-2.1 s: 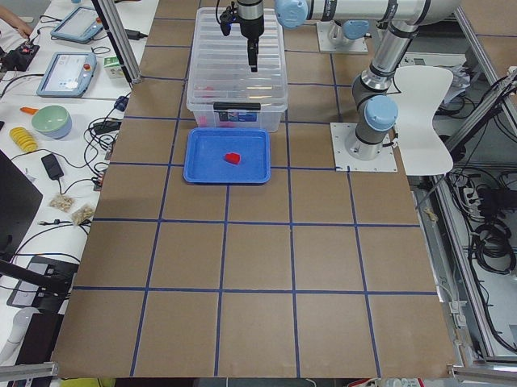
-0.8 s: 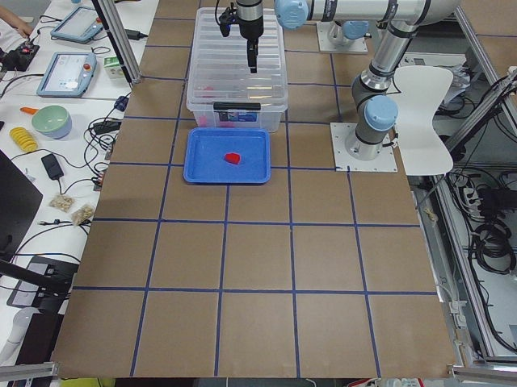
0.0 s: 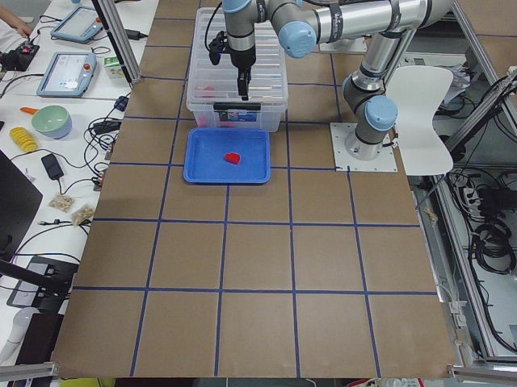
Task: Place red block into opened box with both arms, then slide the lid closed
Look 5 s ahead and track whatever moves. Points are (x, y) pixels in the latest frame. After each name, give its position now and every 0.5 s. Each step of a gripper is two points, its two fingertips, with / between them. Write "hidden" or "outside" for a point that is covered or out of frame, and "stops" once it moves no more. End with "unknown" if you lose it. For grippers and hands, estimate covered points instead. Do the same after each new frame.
red block: (233, 158) (233, 158) (233, 158) (233, 158) (233, 158) (233, 158) (232, 158) (231, 158) (228, 152) (217, 129) (223, 112)
clear ribbed plastic lid: (238, 55) (238, 55) (238, 54) (238, 49) (238, 39) (238, 31) (239, 28) (239, 24) (239, 21) stops
robot's left gripper: (246, 103)/(249, 84) (249, 138)/(254, 118) (247, 156)/(253, 137) (242, 161)/(249, 142) (237, 163)/(244, 144) (234, 165)/(240, 146) (229, 169)/(235, 152) (232, 165)/(235, 157) (226, 162)/(229, 155) (215, 136)/(217, 128) (216, 101)/(218, 94)
robot's right gripper: (238, 14)/(238, 4) (238, 19)/(239, 9) (238, 19)/(238, 9) (238, 13)/(238, 4) (238, 8)/outside (238, 2)/outside outside outside outside outside outside

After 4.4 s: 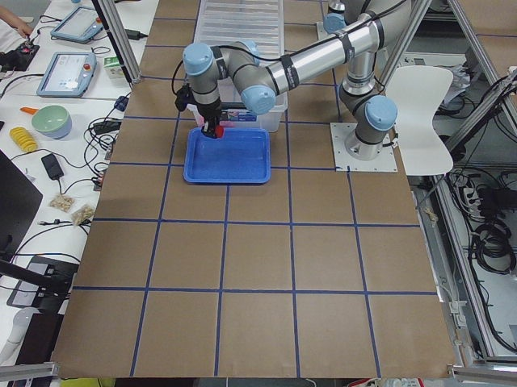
red block: (217, 131) (223, 115) (229, 98) (234, 86) (234, 91) (234, 96) (234, 101) hidden hidden hidden hidden
robot's left gripper: (215, 141)/(218, 133) (216, 104)/(217, 97) (228, 89)/(229, 83) (233, 94)/(234, 88) (234, 101)/(235, 95) (235, 108)/(236, 102) (236, 110)/(237, 104) (235, 112)/(236, 106) (235, 113)/(236, 108) (234, 115)/(236, 105) (232, 113)/(235, 99)

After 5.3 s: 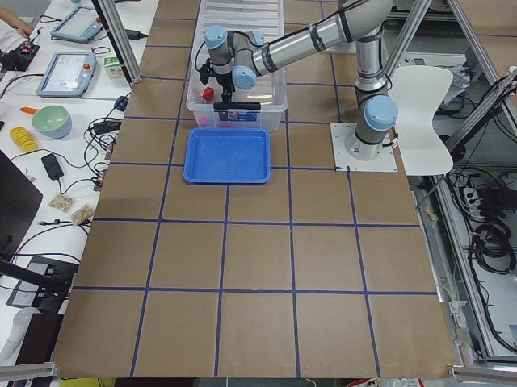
clear ribbed plastic lid: (239, 20) (239, 20) (239, 20) (239, 20) (239, 20) (239, 20) (239, 21) (239, 23) (239, 26) (239, 35) (238, 45)
robot's left gripper: (231, 110)/(234, 94) (233, 91)/(235, 76) (245, 71)/(248, 56) (256, 74)/(258, 59) (265, 76)/(265, 61) stops
robot's right gripper: outside outside outside outside outside outside outside outside outside (242, 3)/outside (240, 9)/outside

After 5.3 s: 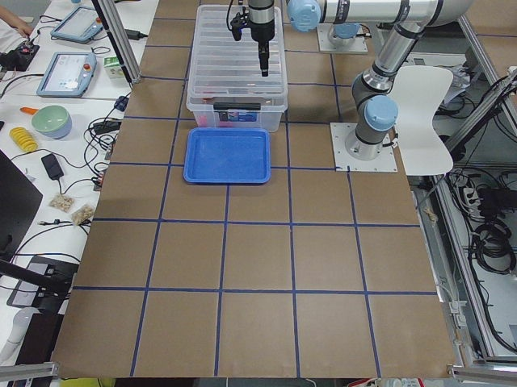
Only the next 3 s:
robot's right gripper: (240, 12)/(240, 2) (240, 13)/(240, 3) (239, 12)/(239, 3) outside outside outside outside

